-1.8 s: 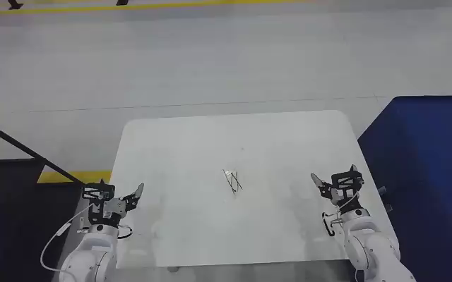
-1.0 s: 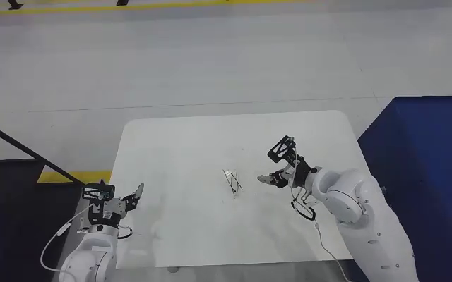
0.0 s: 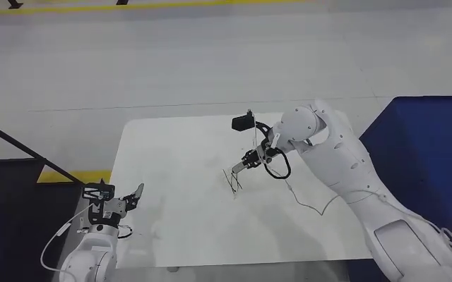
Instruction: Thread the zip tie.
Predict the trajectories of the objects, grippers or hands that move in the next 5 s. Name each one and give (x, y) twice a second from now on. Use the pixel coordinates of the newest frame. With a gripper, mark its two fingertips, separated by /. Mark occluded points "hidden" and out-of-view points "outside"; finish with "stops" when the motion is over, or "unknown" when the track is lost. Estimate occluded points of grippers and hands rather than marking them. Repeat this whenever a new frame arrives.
robot's right gripper: (233, 172)/(261, 158) (216, 191)/(240, 171) (221, 189)/(235, 179) (223, 185)/(236, 177) (226, 188)/(238, 181) (229, 189)/(238, 185) (233, 188)/(233, 188) (220, 181)/(220, 181) (233, 181)/(236, 179) (225, 186)/(231, 182) (224, 186)/(229, 183)

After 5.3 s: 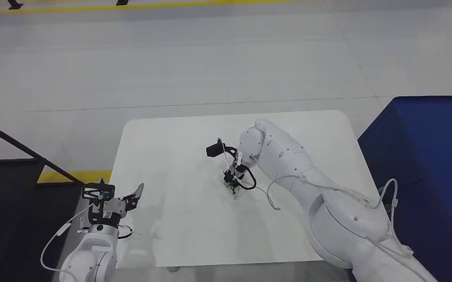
black zip tie: (229, 182) (227, 183) (226, 184) (226, 185) (225, 182) (222, 174) (224, 176) (229, 176) (229, 176) (221, 172) (213, 167)
robot's right gripper: (224, 188)/(229, 185) (227, 186)/(227, 186) (226, 187)/(227, 187) (225, 190)/(227, 188) (227, 190)/(227, 190) (220, 179)/(220, 178) (221, 182)/(221, 181) (226, 181)/(226, 181) (226, 181)/(226, 181) (219, 182)/(219, 182) (201, 186)/(201, 185)

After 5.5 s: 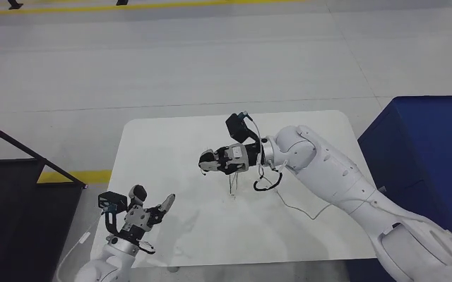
black zip tie: (206, 163) (200, 168) (197, 173) (194, 178) (193, 181) (193, 183) stops
robot's left gripper: (141, 186)/(177, 196) (162, 190)/(182, 199) (151, 185)/(186, 199) (157, 191)/(201, 211) (167, 189)/(206, 204) (174, 190)/(204, 200) (174, 191)/(200, 198) (170, 190)/(191, 195) (167, 191)/(187, 195) (172, 190)/(187, 193) (182, 193)/(183, 194)
robot's right gripper: (199, 167)/(199, 166) (195, 172)/(195, 172) (190, 180)/(190, 179) (188, 181)/(188, 181) (188, 187)/(188, 187) stops

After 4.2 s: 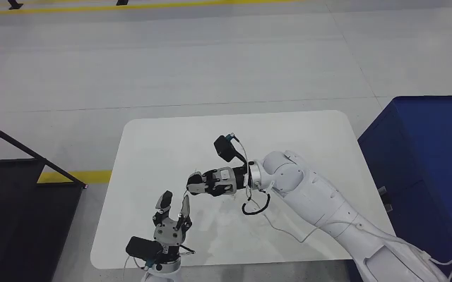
black zip tie: (190, 185) (191, 184) (191, 185) (177, 187) (171, 192) (172, 195) (210, 207) (228, 205) (232, 201) stops
robot's left gripper: (167, 190)/(189, 195) (174, 190)/(185, 192) (183, 195)/(184, 195) (183, 195)/(184, 195) (156, 205)/(157, 205) (156, 204)/(157, 204) (189, 210)/(190, 210) (215, 218)/(216, 218) (222, 211)/(222, 211) (225, 209)/(225, 208) (223, 206)/(223, 206)
robot's right gripper: (186, 189)/(186, 189) (187, 189)/(187, 188) (186, 189)/(186, 188) (193, 193)/(189, 171) (236, 165)/(216, 180) (232, 164)/(215, 178) (240, 162)/(228, 193) (238, 179)/(234, 207) (229, 193)/(228, 215) (226, 200)/(225, 210) (224, 200)/(224, 208)

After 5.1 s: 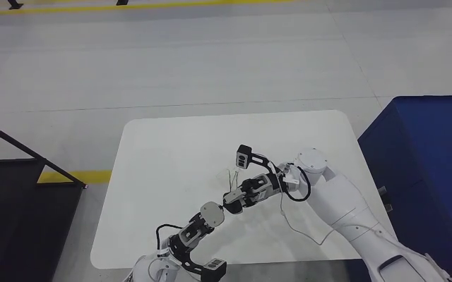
black zip tie: (235, 200) (233, 198) (232, 197) (232, 190) (240, 193) (225, 216) (238, 234) (271, 248) (236, 201) (248, 211) (262, 235)
robot's left gripper: (223, 206)/(223, 206) (221, 205)/(221, 205) (219, 205)/(219, 204) (194, 210)/(219, 203) (199, 182)/(224, 207) stops
robot's right gripper: (224, 201)/(224, 206) (221, 200)/(221, 202) (219, 200)/(219, 201) (222, 192)/(222, 192) (234, 195)/(233, 195) (211, 217)/(210, 217) (219, 251)/(218, 251) (290, 272)/(288, 271) (222, 188)/(221, 188) (227, 208)/(226, 209) (271, 245)/(269, 245)

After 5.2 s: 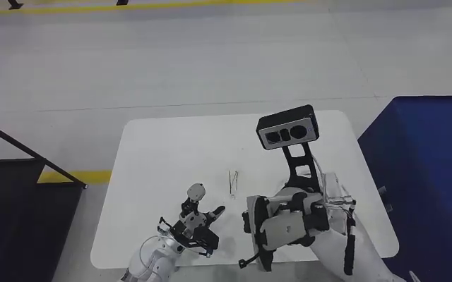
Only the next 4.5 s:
black zip tie: (266, 245) (265, 253) (222, 222) (239, 185) (294, 141) (299, 154) (305, 150) (328, 137) stops
robot's left gripper: (200, 183)/(225, 208) (200, 183)/(225, 208) (200, 183)/(225, 208) (200, 183)/(225, 208) (200, 183)/(225, 208) (200, 183)/(225, 208) (202, 182)/(226, 208) (250, 172)/(264, 205) (250, 154)/(270, 192) (244, 147)/(274, 180)
robot's right gripper: (265, 242)/(263, 242) (268, 279)/(267, 278) (213, 230)/(212, 229) (234, 157)/(234, 157) (293, 140)/(293, 140) (293, 150)/(293, 150) (295, 148)/(295, 148) (324, 133)/(323, 133) stops

